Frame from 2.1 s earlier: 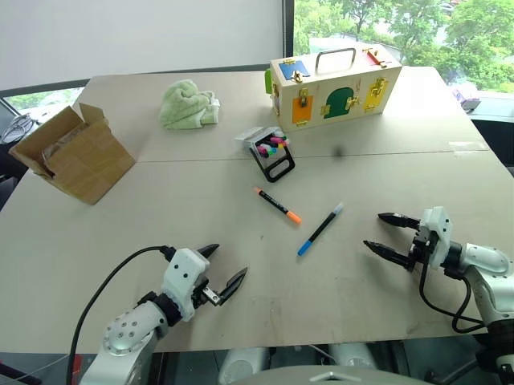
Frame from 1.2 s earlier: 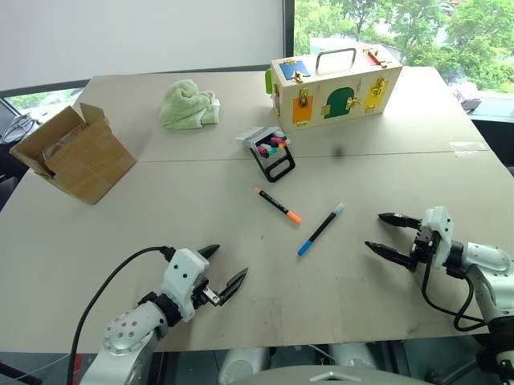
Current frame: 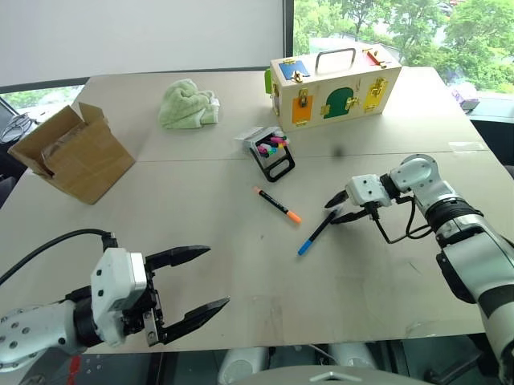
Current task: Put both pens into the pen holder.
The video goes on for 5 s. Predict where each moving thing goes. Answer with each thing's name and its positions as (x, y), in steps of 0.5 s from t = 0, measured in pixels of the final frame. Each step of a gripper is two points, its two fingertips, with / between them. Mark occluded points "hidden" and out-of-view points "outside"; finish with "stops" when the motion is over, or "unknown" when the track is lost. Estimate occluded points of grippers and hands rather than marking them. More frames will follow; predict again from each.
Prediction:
black pen with blue cap: (320, 229) (332, 214) (350, 174) (307, 139) (293, 138) (287, 148) (279, 144) (278, 142) (277, 141) (275, 142) (271, 140)
clear pen holder with black stand: (268, 152) (273, 151) (263, 150) (262, 149) (261, 149) (255, 148) (255, 148) (253, 148) (253, 148) (252, 148) (248, 148)
left gripper: (211, 249)/(230, 298) (215, 233)/(234, 281) (207, 208)/(228, 245) (200, 202)/(223, 235) (195, 200)/(219, 233) (193, 197)/(218, 229) (193, 198)/(219, 230) (192, 199)/(220, 231) (191, 201)/(219, 232) (190, 205)/(220, 235) (179, 187)/(214, 211)
right gripper: (324, 207)/(330, 222) (345, 208)/(347, 214) (368, 173)/(368, 179) (325, 142)/(324, 147) (304, 140)/(303, 145) (296, 148)/(295, 154) (288, 144)/(286, 150) (287, 142)/(285, 148) (286, 141)/(284, 146) (284, 142)/(283, 148) (279, 140)/(278, 145)

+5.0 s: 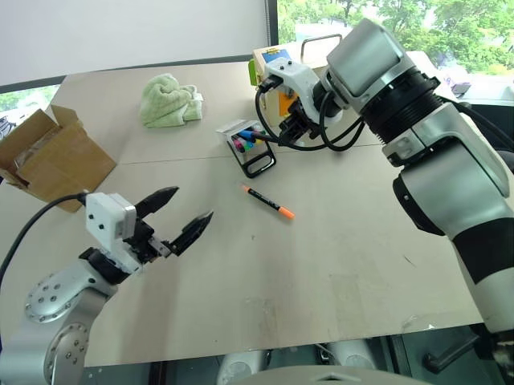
black pen with blue cap: (271, 140) (271, 140) (271, 141) (272, 141) (270, 141) (272, 141) (265, 138) (256, 136) (252, 136) (258, 136) (259, 136)
left gripper: (179, 187)/(214, 211) (178, 188)/(212, 210) (178, 191)/(213, 212) (187, 178)/(222, 201) (199, 168)/(230, 192) (201, 169)/(231, 196) (202, 172)/(231, 201) (202, 173)/(232, 201) (211, 176)/(241, 200) (246, 184)/(276, 195) (249, 180)/(286, 184)
right gripper: (279, 140)/(278, 145) (275, 140)/(274, 147) (264, 129)/(259, 146) (313, 113)/(301, 144) (329, 155)/(310, 176) (304, 144)/(286, 159) (293, 146)/(290, 150) (282, 140)/(279, 144) (277, 141)/(273, 149) (325, 177)/(314, 203) (333, 191)/(319, 215)

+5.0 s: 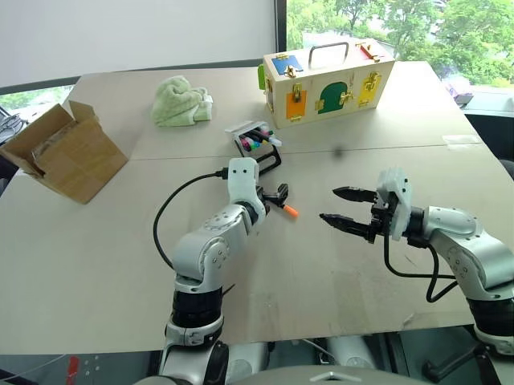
black pen with blue cap: (259, 136) (258, 136) (251, 138) (245, 140) (241, 138) (247, 137) (248, 136) (241, 135) stops
black pen with orange cap: (274, 201) (274, 201) (270, 204) (268, 206) (269, 203) (275, 201) (280, 204) (289, 200) (279, 198) stops
left gripper: (249, 180)/(286, 184) (251, 184)/(279, 194) (246, 189)/(266, 196) (238, 195)/(254, 200) (221, 209)/(243, 215) (200, 214)/(218, 227) (207, 205)/(219, 226) (260, 187)/(260, 216) (277, 184)/(275, 210) (280, 189)/(279, 202) (279, 192)/(279, 198)
right gripper: (333, 191)/(319, 215) (337, 190)/(324, 217) (337, 192)/(325, 218) (337, 194)/(324, 221) (321, 198)/(309, 224) (281, 203)/(269, 224) (288, 204)/(285, 209) (303, 199)/(301, 206) (292, 197)/(290, 205) (288, 195)/(286, 202) (293, 183)/(288, 201)

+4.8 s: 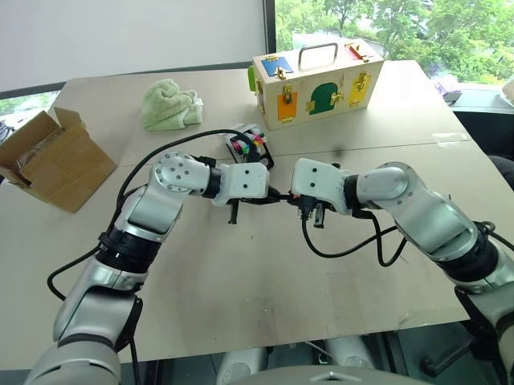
black pen with orange cap: (278, 197) (275, 192) (282, 142) (277, 138) (273, 123) (283, 138) (283, 155) (282, 159) (272, 154) (259, 148) (245, 141)
left gripper: (280, 193)/(280, 200) (277, 189)/(277, 195) (279, 139)/(283, 144) (275, 133)/(279, 140) (273, 120)/(277, 127) (283, 135)/(288, 141) (284, 152)/(289, 159) (285, 155)/(288, 163) (277, 148)/(280, 155) (266, 138)/(270, 143) (250, 131)/(255, 138)
right gripper: (288, 194)/(287, 201) (300, 167)/(290, 201) (351, 152)/(330, 169) (340, 152)/(320, 171) (316, 126)/(294, 135) (292, 117)/(278, 122) (264, 134)/(256, 139) (268, 142)/(266, 155) (301, 138)/(293, 154) (341, 131)/(322, 150) (346, 138)/(326, 159)

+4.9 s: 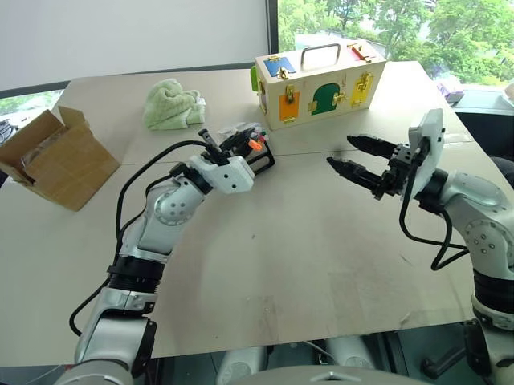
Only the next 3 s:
black pen with orange cap: (247, 140) (240, 144) (241, 143) (239, 147) (236, 144) (232, 141) (228, 140)
left gripper: (251, 129)/(256, 136) (247, 138)/(251, 144) (238, 115)/(251, 151) (232, 111)/(252, 152) (235, 125)/(258, 163) (238, 139)/(263, 173) (223, 176)/(253, 201)
right gripper: (346, 137)/(326, 159) (345, 140)/(325, 162) (345, 140)/(324, 162) (342, 142)/(322, 164) (344, 156)/(325, 178) (346, 170)/(329, 193) (353, 192)/(337, 215)

